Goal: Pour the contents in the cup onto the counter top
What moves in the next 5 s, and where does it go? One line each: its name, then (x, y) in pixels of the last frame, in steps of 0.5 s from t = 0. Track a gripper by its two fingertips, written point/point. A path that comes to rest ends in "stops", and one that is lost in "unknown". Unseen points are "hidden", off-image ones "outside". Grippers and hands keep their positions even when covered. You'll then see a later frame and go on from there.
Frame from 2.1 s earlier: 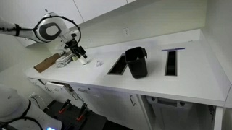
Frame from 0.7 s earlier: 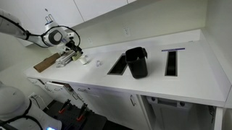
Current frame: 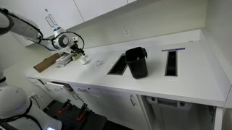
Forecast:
gripper: (84, 55)/(79, 53) (84, 56)/(79, 54) (84, 57)/(79, 56) (86, 57)/(81, 56) (87, 58)/(83, 58) (87, 59)/(85, 59) (86, 59)/(85, 59) (85, 56)/(85, 56) (85, 56)/(85, 57) (85, 58)/(85, 58) (83, 57)/(83, 57)

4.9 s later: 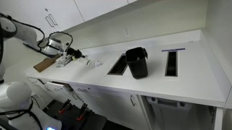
white paper cup: (85, 61) (82, 58) (85, 58) (87, 59) (88, 59) (88, 59) (87, 57) (87, 56) (87, 57) (85, 57) (82, 56)
gripper: (84, 57)/(84, 58) (81, 55)/(81, 55) (83, 55)/(83, 56) (85, 57)/(85, 57) (86, 57)/(86, 58) (86, 57)/(86, 57) (85, 55)/(85, 56) (84, 54)/(85, 54) (85, 55)/(85, 55) (83, 54)/(83, 54) (81, 53)/(81, 53)

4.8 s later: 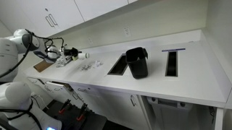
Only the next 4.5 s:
white paper cup: (83, 56) (80, 56) (77, 55) (72, 58) (69, 60) (68, 63) (68, 65) stops
gripper: (81, 53)/(81, 53) (80, 53)/(80, 53) (76, 54)/(76, 54) (72, 55)/(72, 55) (70, 57)/(69, 57) (70, 61)/(70, 61) (70, 62)/(69, 62) (70, 63)/(70, 63) (71, 63)/(69, 64) (69, 58)/(63, 60)

